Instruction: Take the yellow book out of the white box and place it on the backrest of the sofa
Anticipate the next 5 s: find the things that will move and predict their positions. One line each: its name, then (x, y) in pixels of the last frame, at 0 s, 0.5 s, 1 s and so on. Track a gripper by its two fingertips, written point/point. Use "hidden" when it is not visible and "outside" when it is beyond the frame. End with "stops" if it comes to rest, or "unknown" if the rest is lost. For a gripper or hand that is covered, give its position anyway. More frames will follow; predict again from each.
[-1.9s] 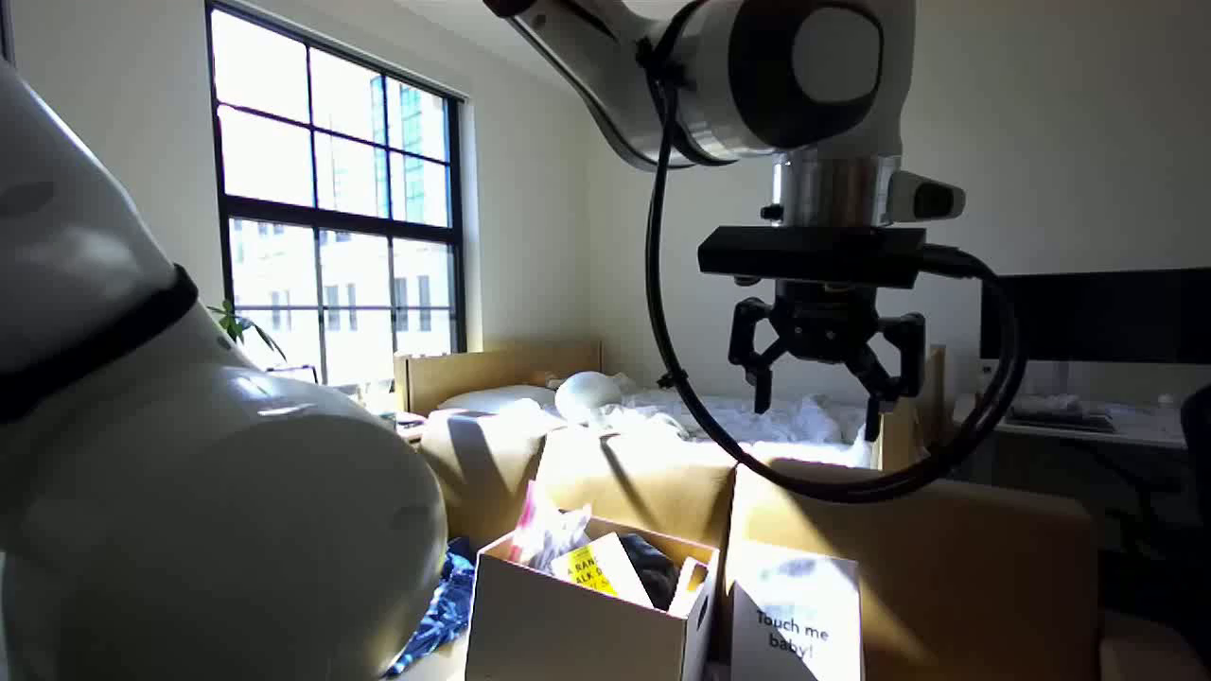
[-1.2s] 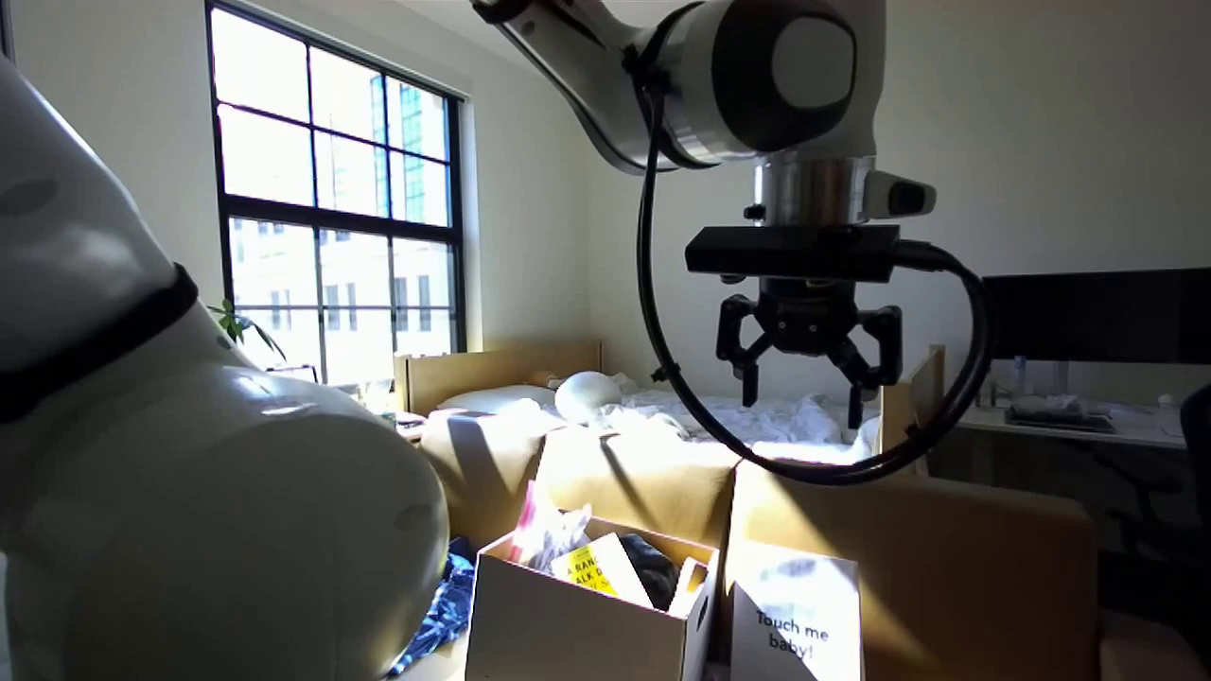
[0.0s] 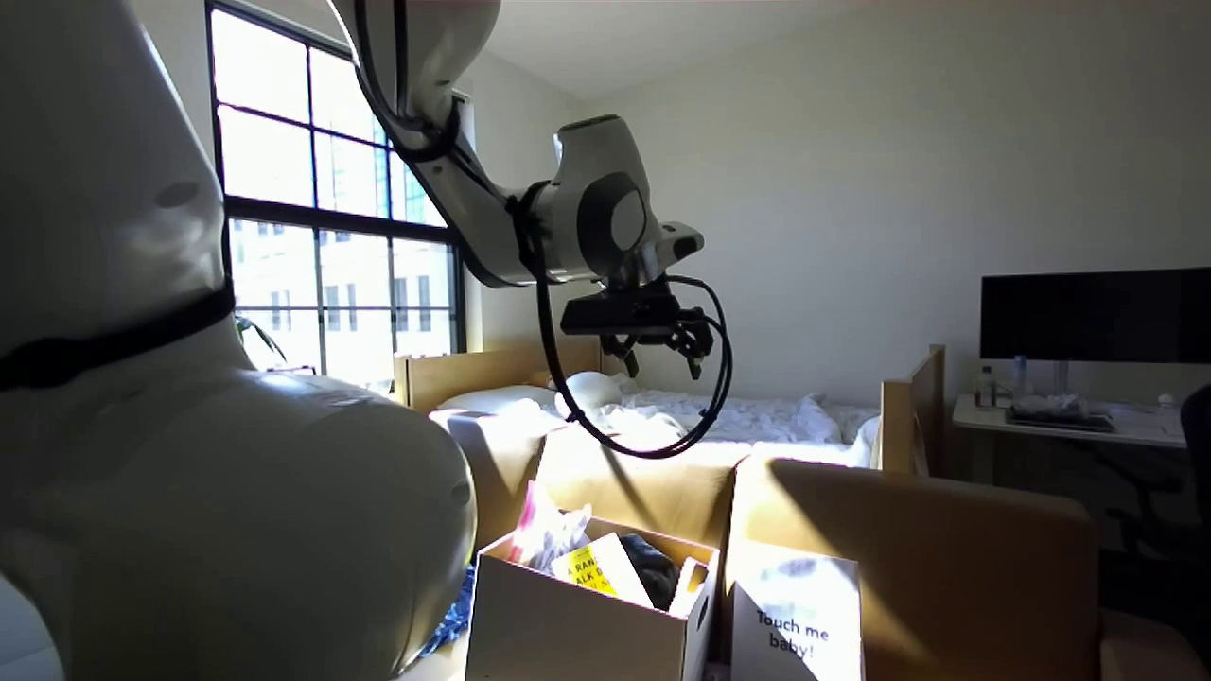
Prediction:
gripper: (694, 375)/(637, 374) (664, 390)/(611, 395) (623, 455)/(574, 457) (587, 493)/(543, 494) (587, 496)/(544, 495) (606, 523)/(568, 512) (584, 568)/(546, 556) (587, 564)/(553, 561) (590, 574)/(555, 577) (598, 559)/(562, 565) (620, 545)/(586, 544)

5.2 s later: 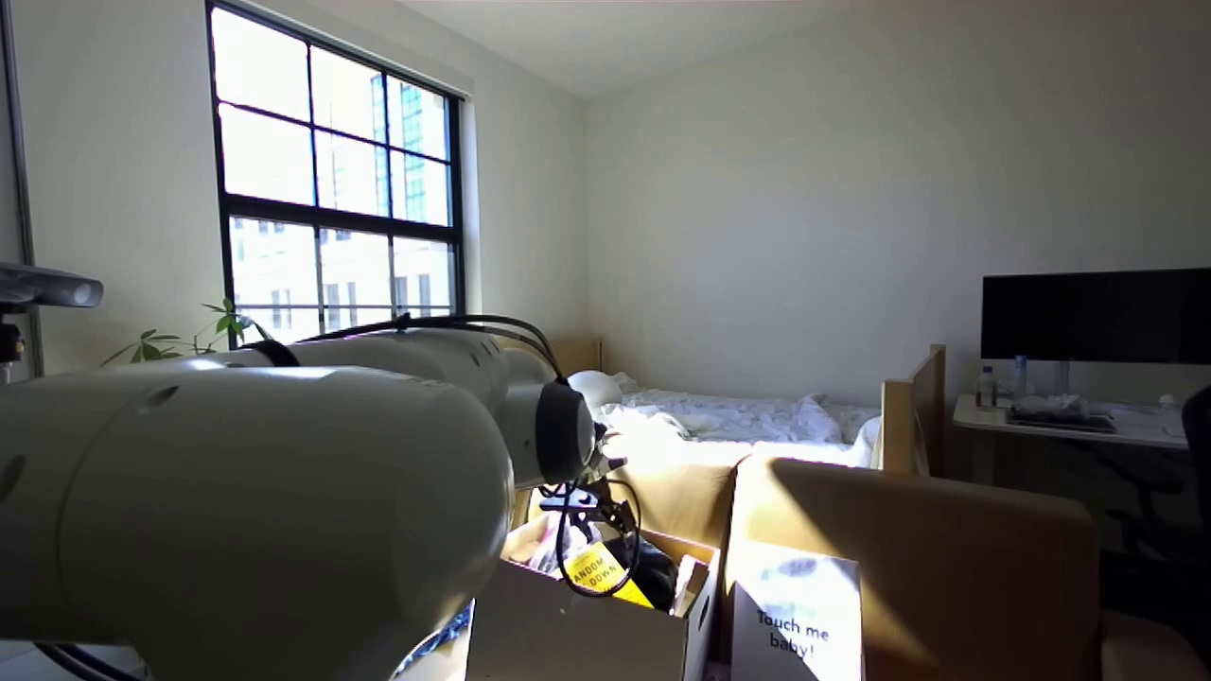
gripper: (626, 545)/(593, 542) (630, 526)/(591, 521) (650, 536)/(607, 530) (641, 574)/(598, 569) (640, 573)/(596, 568) (646, 567)/(604, 567) (642, 569)/(606, 571) (636, 569)/(601, 575) (631, 584)/(596, 587) (627, 614)/(599, 613) (619, 624)/(601, 621)

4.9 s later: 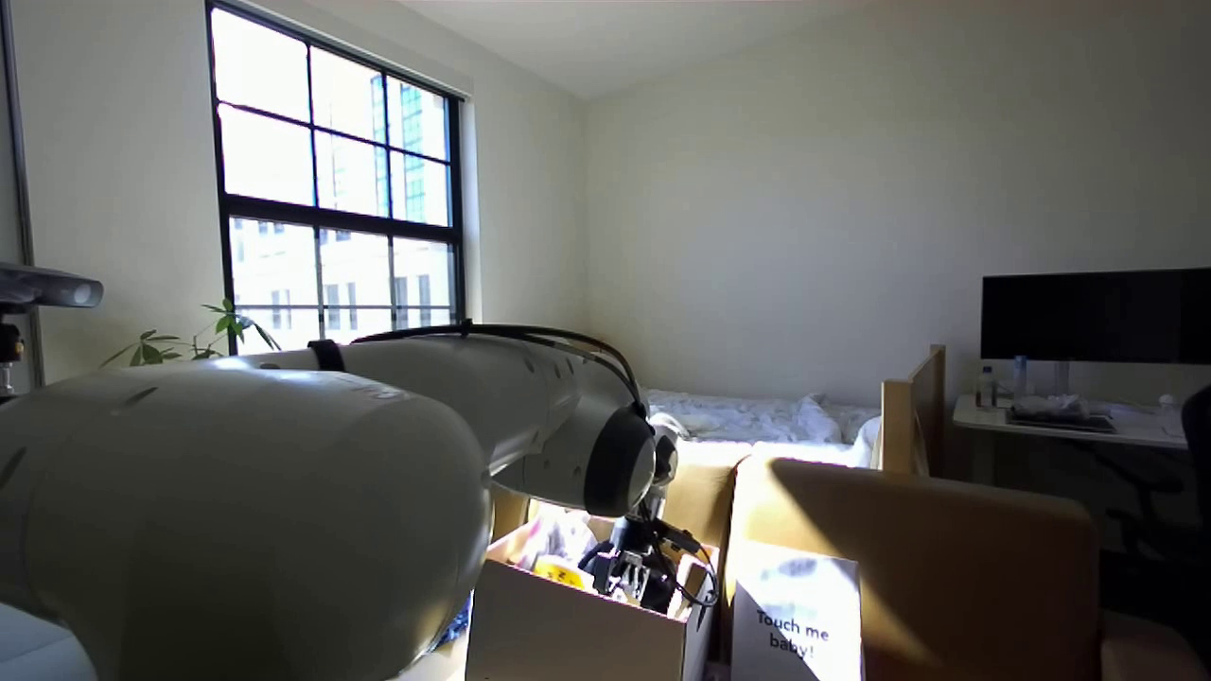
yellow book: (600, 602) (598, 602) (590, 564) (581, 525) (576, 487) (597, 464) (617, 440) (649, 421) (723, 420) (786, 420) (848, 420)
gripper: (621, 624)/(600, 620) (614, 621)/(604, 619) (611, 613)/(600, 611) (595, 547)/(583, 544) (604, 479)/(590, 476) (626, 446)/(612, 443) (633, 447)/(618, 444) (667, 413)/(652, 412) (753, 423)/(736, 419) (818, 397)/(802, 388) (860, 374)/(846, 361)

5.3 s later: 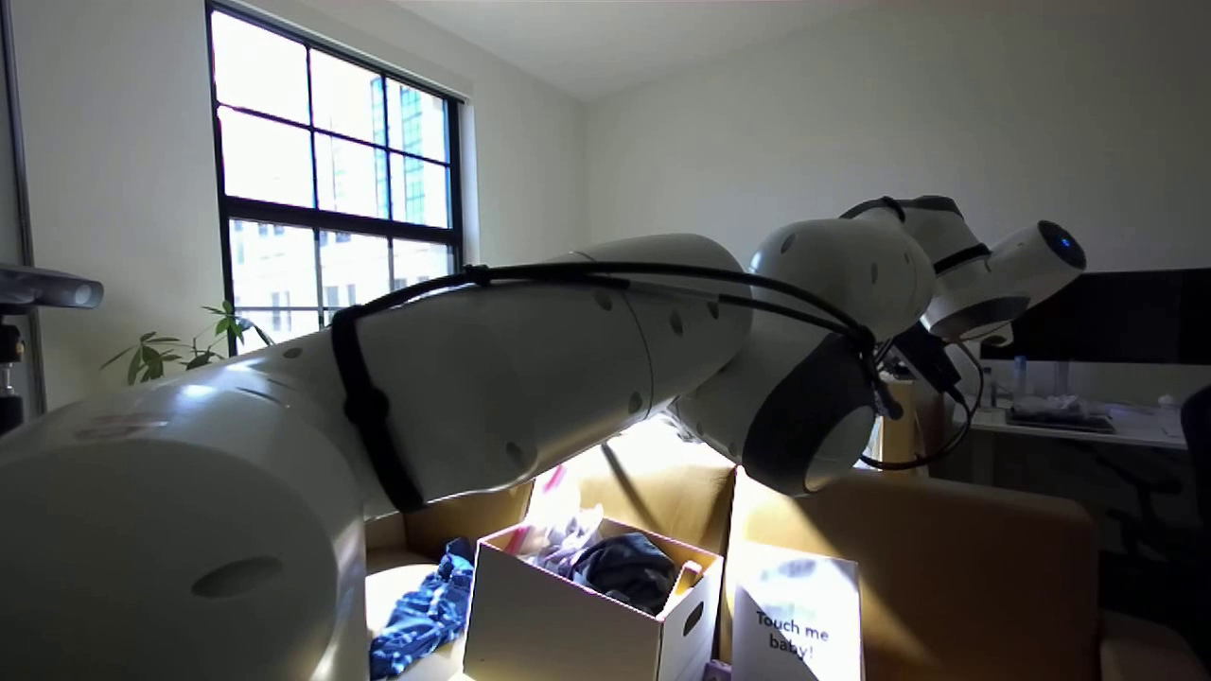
yellow book: (882, 420) hidden hidden hidden hidden hidden hidden hidden hidden hidden (901, 475)
gripper: (871, 372)/(859, 358) (858, 395)/(852, 379) (835, 427)/(832, 411) (862, 449)/(860, 432) (862, 469)/(860, 452) (866, 471)/(865, 454) (869, 475)/(868, 457) (872, 484)/(870, 449) (877, 489)/(873, 442) (938, 500)/(932, 449) (959, 490)/(941, 440)

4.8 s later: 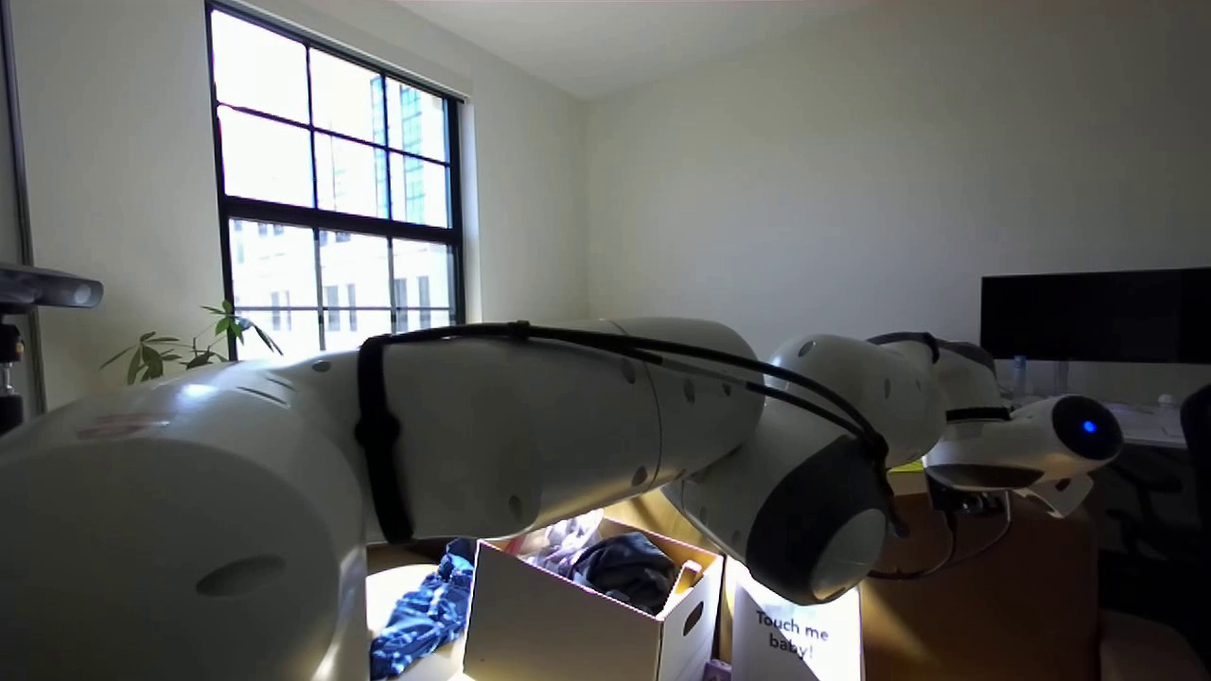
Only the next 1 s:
gripper: (960, 499)/(950, 447) (990, 482)/(961, 435) (1061, 440)/(1011, 408)

